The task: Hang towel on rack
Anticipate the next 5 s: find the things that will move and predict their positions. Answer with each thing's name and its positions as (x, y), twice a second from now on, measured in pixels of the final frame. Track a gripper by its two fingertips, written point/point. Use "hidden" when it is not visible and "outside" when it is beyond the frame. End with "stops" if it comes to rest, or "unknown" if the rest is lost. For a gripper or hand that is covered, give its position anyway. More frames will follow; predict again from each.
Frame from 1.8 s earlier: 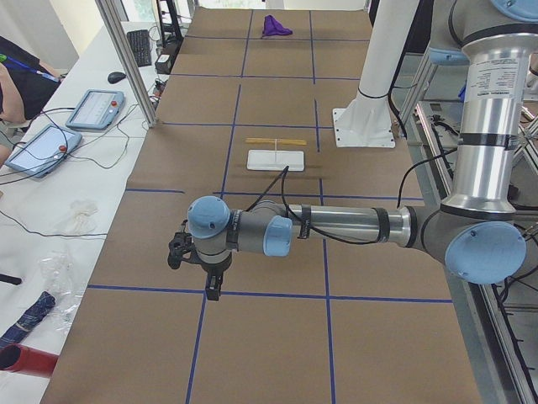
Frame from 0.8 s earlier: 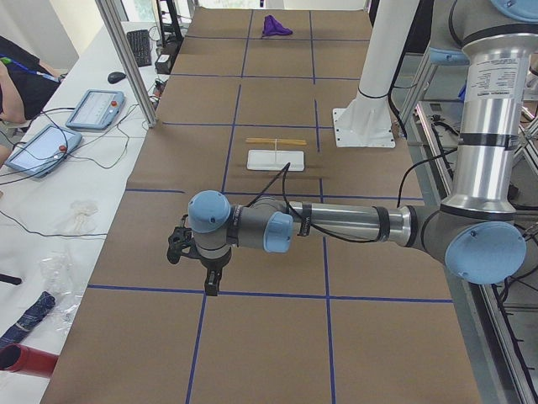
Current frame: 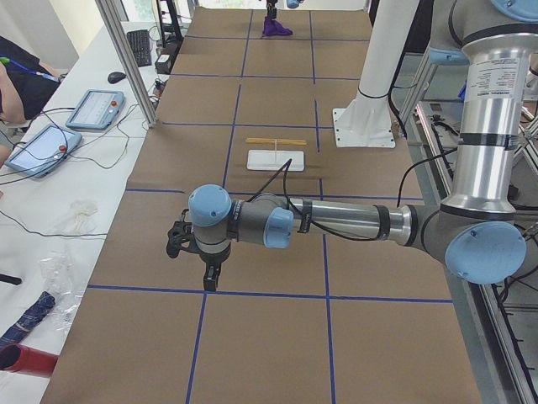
purple towel: (275, 28) (275, 28) (269, 26) (253, 20) (237, 13) (238, 28) (243, 48) (247, 63) (249, 69) (251, 75) (252, 79)
robot's left gripper: (214, 285)/(220, 255) (213, 284)/(220, 254) (212, 281)/(220, 251) (199, 255)/(211, 227) (186, 199)/(200, 176) (193, 141)/(200, 119) (217, 112)/(214, 89) (239, 100)/(232, 79) (251, 86)/(242, 65) (252, 81)/(244, 62) (252, 78)/(246, 64)
robot's right gripper: (273, 26)/(270, 20) (274, 29)/(271, 24) (270, 28)/(270, 27) (258, 17)/(258, 16) (235, 5)/(235, 4) (227, 21)/(227, 21) (234, 43)/(235, 42) (244, 58)/(244, 57) (249, 66)/(249, 66) stops

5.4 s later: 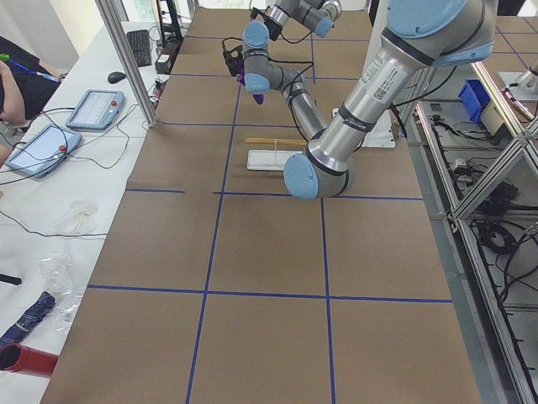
purple towel: (252, 79) (252, 85) (251, 91) (251, 96) (261, 86) (264, 101) (265, 122) (266, 137) (267, 143) (264, 148) (262, 152)
robot's left gripper: (250, 71)/(250, 70) (250, 70)/(250, 70) (249, 68)/(249, 67) (251, 61)/(251, 61) (262, 50)/(262, 50) (280, 64)/(280, 64) (269, 105)/(269, 105) (257, 136)/(256, 136) (257, 148)/(256, 147) (266, 164)/(256, 152) (259, 175)/(256, 161)
robot's right gripper: (250, 66)/(250, 66) (251, 66)/(251, 65) (257, 65)/(257, 62) (268, 54)/(266, 45) (270, 32)/(267, 21) (270, 12)/(265, 2) (268, 12)/(264, 3) stops

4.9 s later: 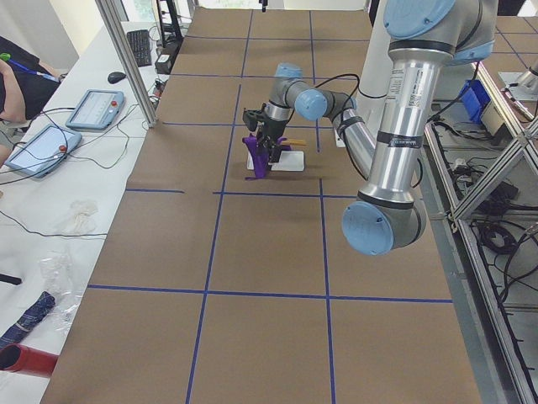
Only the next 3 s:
robot's left gripper: (264, 172)/(258, 158) (234, 191)/(238, 176) (207, 252)/(218, 228) (223, 293)/(232, 263) stops

